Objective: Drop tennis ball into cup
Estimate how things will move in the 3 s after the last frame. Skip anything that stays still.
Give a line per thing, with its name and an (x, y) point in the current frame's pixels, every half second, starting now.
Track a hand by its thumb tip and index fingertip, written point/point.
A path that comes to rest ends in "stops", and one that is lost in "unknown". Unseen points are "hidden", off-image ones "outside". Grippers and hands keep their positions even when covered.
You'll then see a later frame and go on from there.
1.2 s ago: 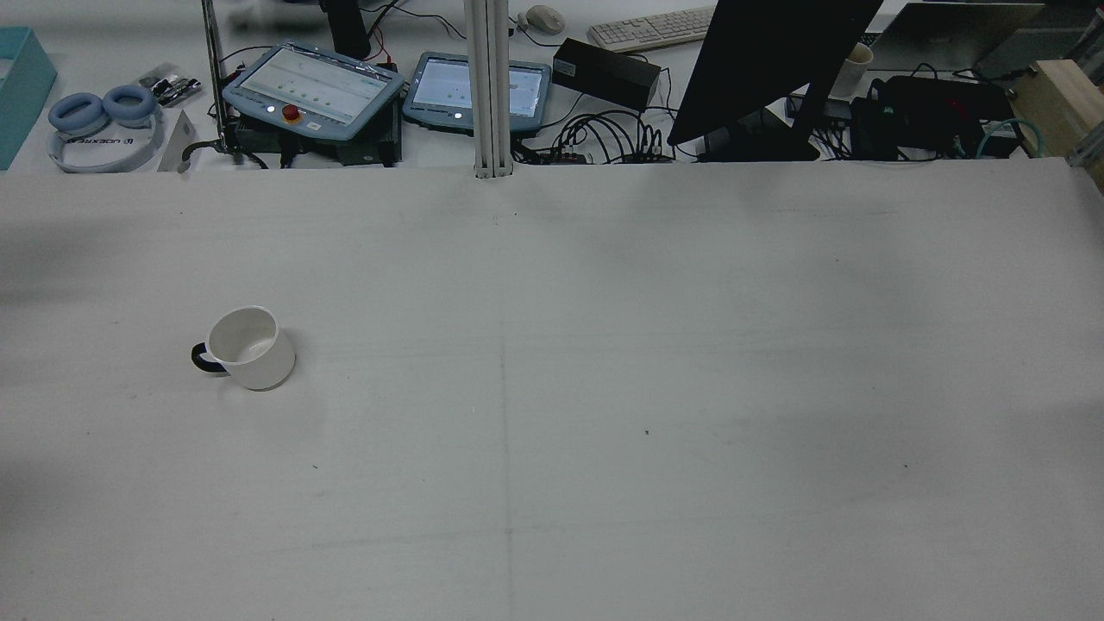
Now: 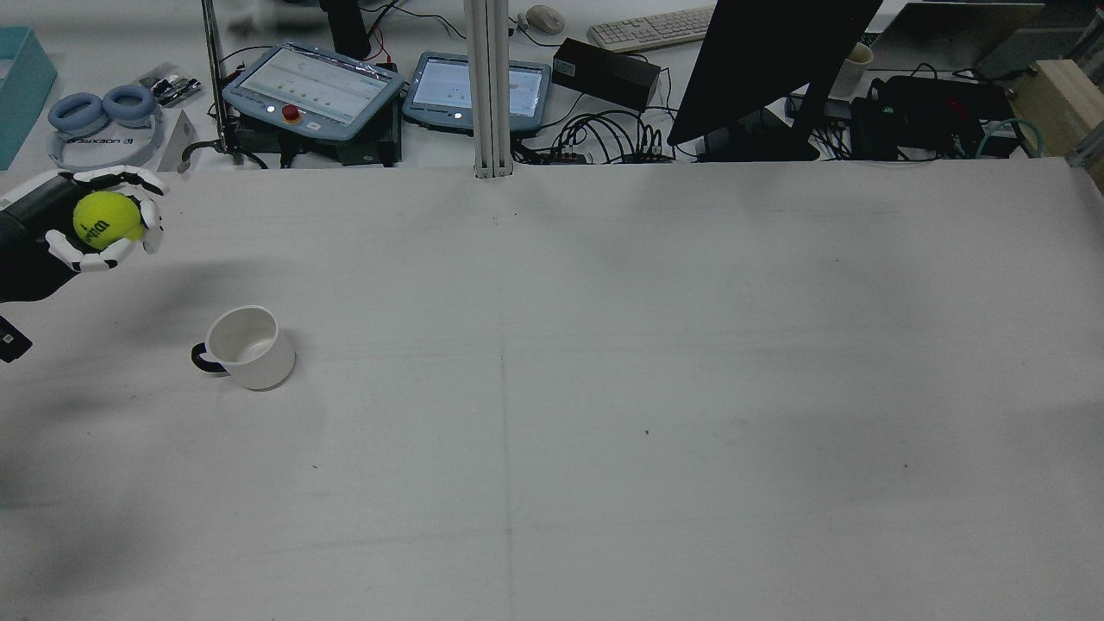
yellow tennis ball: (109, 221) (182, 254) (204, 275) (202, 286) (210, 304) (233, 326) (252, 343)
five-fingered robot hand: (129, 243)/(166, 191) (200, 276)/(236, 227) (227, 291)/(265, 233) (228, 298)/(265, 231) (169, 263)/(205, 195) (74, 191)/(107, 121) (0, 136)/(33, 64)

